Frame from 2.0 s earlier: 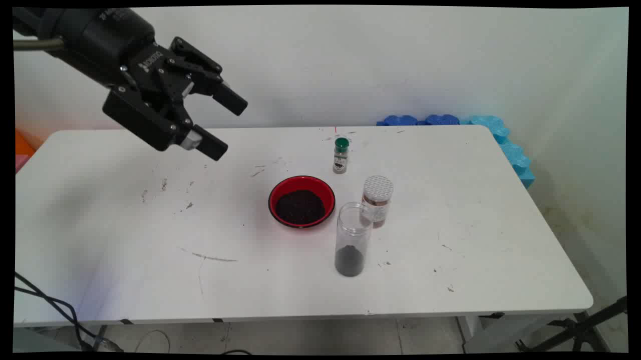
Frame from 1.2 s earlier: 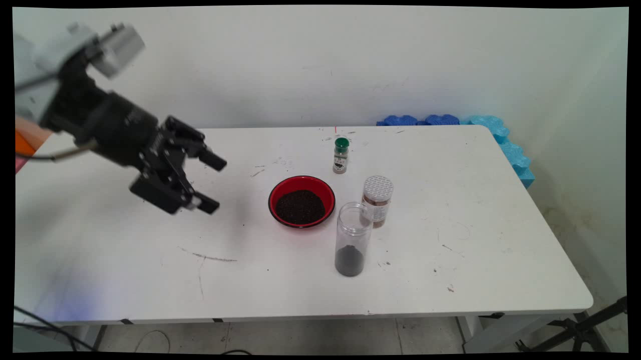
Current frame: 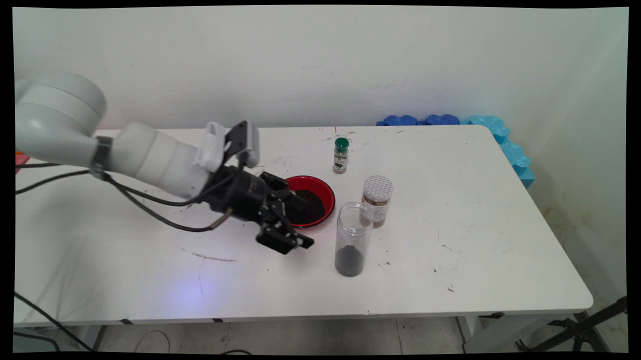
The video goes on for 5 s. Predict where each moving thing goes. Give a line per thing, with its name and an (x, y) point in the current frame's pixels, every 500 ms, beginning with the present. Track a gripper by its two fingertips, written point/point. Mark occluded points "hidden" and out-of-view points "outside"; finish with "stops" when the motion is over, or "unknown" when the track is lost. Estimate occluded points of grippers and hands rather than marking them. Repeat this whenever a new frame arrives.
clear plastic jar: (352, 240) (352, 240) (352, 240) (352, 240) (351, 238) (346, 232) (322, 218) (300, 203) (299, 195) (298, 187) (307, 182)
black two-finger gripper: (311, 243)/(306, 204) (329, 245)/(322, 207) (341, 246)/(334, 208) (352, 247)/(344, 210) (355, 244)/(348, 212) (349, 239)/(345, 211) (324, 224)/(320, 195) (300, 209)/(297, 181) (300, 192)/(297, 173) (300, 175)/(297, 166) (309, 161)/(295, 167)

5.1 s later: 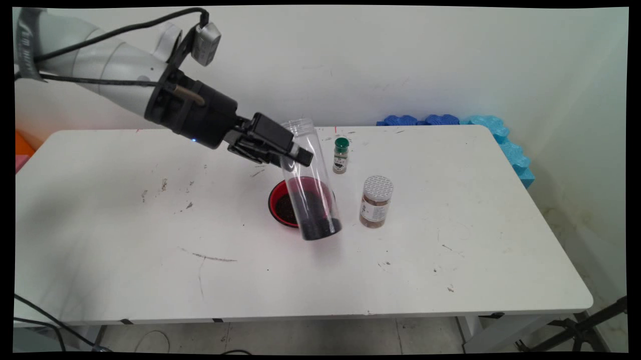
clear plastic jar: (309, 181) (316, 177) (323, 175) (328, 178) (331, 171) (334, 162) (334, 155) (332, 150) (333, 145) (337, 139) (341, 134)
black two-finger gripper: (311, 160)/(294, 168) (316, 150)/(298, 168) (322, 142)/(302, 170) (323, 147)/(304, 181) (324, 145)/(310, 181) (323, 140)/(314, 176) (321, 137)/(317, 171) (318, 134)/(317, 166) (318, 133)/(319, 163) (320, 130)/(323, 159) (324, 127)/(328, 156)

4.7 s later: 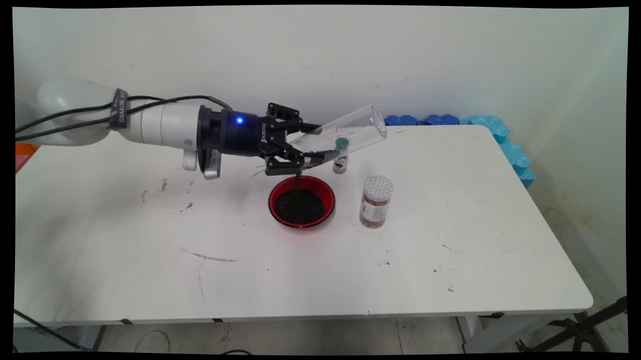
clear plastic jar: (339, 137) (343, 133) (346, 125) (349, 118) (348, 115) (342, 118) (335, 129) (332, 138) (332, 143) stops
black two-finger gripper: (322, 129)/(324, 158) (325, 126)/(329, 155) (328, 121)/(333, 149) (329, 114)/(335, 142) (328, 110)/(334, 138) (326, 110)/(329, 140) (323, 113)/(321, 147) (323, 116)/(315, 151) (325, 117)/(313, 149) (327, 118)/(311, 145) (331, 121)/(313, 139)

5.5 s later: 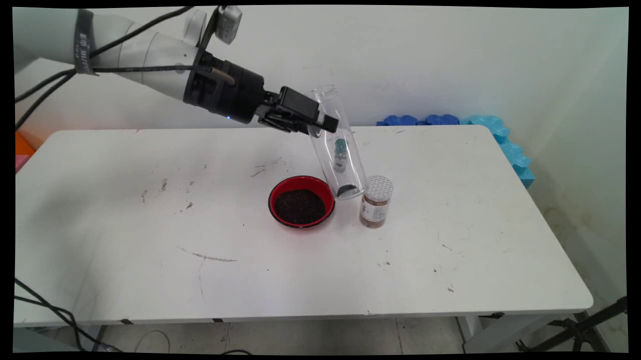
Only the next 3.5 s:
clear plastic jar: (335, 143) (330, 152) (327, 158) (328, 162) (331, 173) (336, 195) (340, 216) (343, 227)
black two-finger gripper: (337, 126)/(319, 132) (332, 144)/(321, 135) (329, 157)/(323, 137) (329, 165)/(324, 141) (332, 179)/(328, 153) (337, 201)/(333, 174) (343, 223)/(338, 195) (346, 235)/(340, 206)

